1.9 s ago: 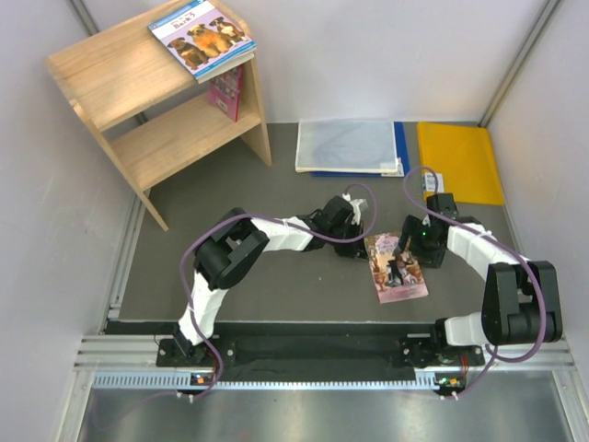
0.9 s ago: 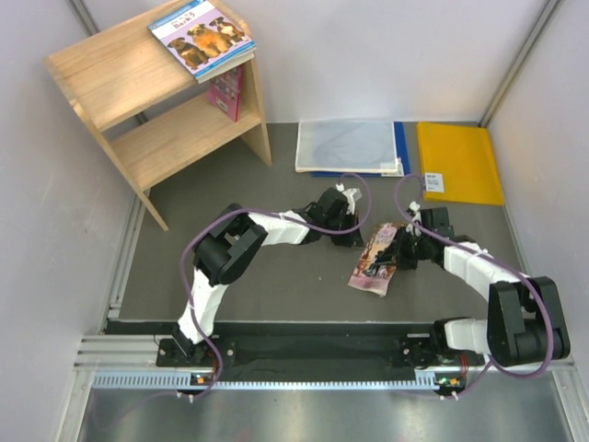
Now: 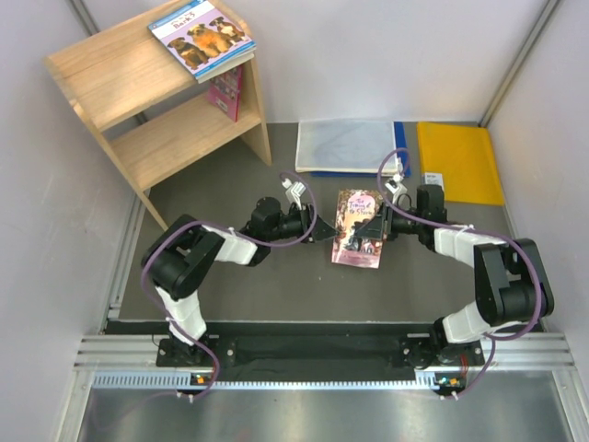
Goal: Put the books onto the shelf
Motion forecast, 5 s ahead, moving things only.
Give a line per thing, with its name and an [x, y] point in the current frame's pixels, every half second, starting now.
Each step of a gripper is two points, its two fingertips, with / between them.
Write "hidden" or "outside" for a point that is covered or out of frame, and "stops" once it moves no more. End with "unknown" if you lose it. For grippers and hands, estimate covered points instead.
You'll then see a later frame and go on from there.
pink and yellow paperback book: [359, 228] [357, 229] [354, 230] [356, 228] [357, 229] [356, 230] [356, 231] [356, 231] [357, 230] [355, 229] [316, 200]
robot's left gripper: [335, 232]/[340, 232] [340, 234]/[344, 234] [329, 227]/[338, 228] [339, 227]/[339, 227] [341, 228]/[344, 229] [341, 235]/[344, 236] [336, 238]/[338, 239] [337, 233]/[343, 235] [346, 230]/[351, 232] [351, 233]/[351, 233] [317, 203]/[317, 203]
robot's right gripper: [355, 234]/[356, 234] [353, 235]/[353, 235] [350, 236]/[351, 236] [352, 234]/[352, 234] [352, 234]/[353, 234] [350, 236]/[354, 237] [344, 228]/[350, 227] [346, 224]/[346, 224] [346, 220]/[346, 220] [346, 221]/[346, 222] [355, 206]/[369, 206]

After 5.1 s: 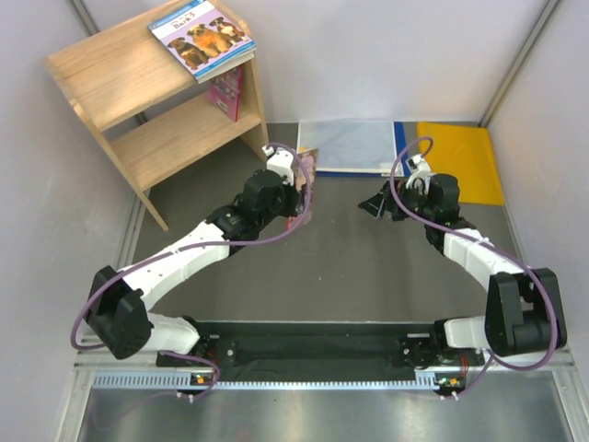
pink and yellow paperback book: [301, 189] [225, 166] [214, 150] [211, 128] [211, 118] [211, 114] [212, 107] [211, 104] [216, 99] stops
robot's left gripper: [299, 196]/[299, 196] [239, 181]/[239, 181] [220, 164]/[220, 164] [220, 140]/[220, 140] [220, 125]/[220, 125] [217, 119]/[217, 119] [217, 108]/[217, 108] [215, 100]/[215, 100] [222, 95]/[222, 95] [219, 93]/[219, 93] [217, 93]/[226, 91]
robot's right gripper: [360, 204]/[378, 204] [368, 212]/[390, 211] [368, 217]/[391, 217] [369, 218]/[391, 218] [368, 221]/[391, 221] [368, 222]/[390, 222] [367, 226]/[389, 227] [366, 227]/[388, 228] stops

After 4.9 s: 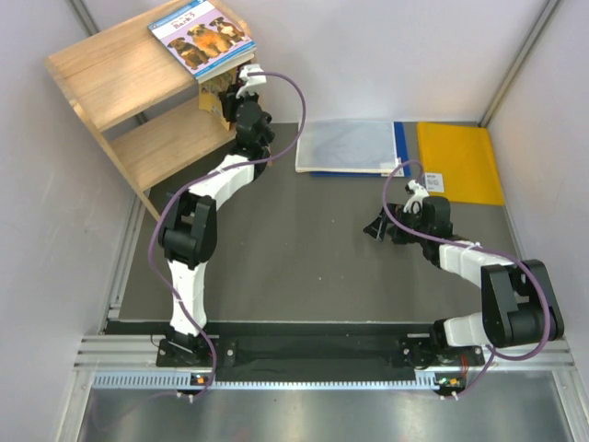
robot's left gripper: [219, 93]/[224, 92] [211, 92]/[232, 87] [210, 95]/[239, 88] [223, 106]/[251, 101] [231, 113]/[260, 108] [229, 132]/[260, 126] [205, 137]/[205, 137] [209, 131]/[209, 131] [203, 118]/[203, 118] [210, 118]/[210, 118] [213, 117]/[213, 117]

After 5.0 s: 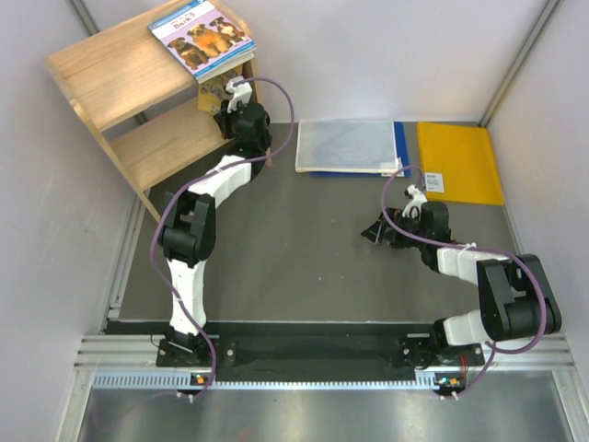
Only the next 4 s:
robot's left gripper: [214, 117]/[214, 117] [217, 115]/[217, 115] [215, 125]/[215, 125] [207, 143]/[207, 143] [306, 178]/[306, 178] [347, 270]/[347, 270] [324, 251]/[329, 253] [288, 221]/[319, 226] [270, 217]/[300, 220]
robot's right gripper: [363, 233]/[383, 235] [363, 233]/[383, 235] [363, 233]/[383, 235] [363, 234]/[383, 235] [364, 234]/[385, 236] [368, 233]/[389, 236] [368, 233]/[390, 236] [375, 229]/[399, 233] [392, 211]/[423, 214]

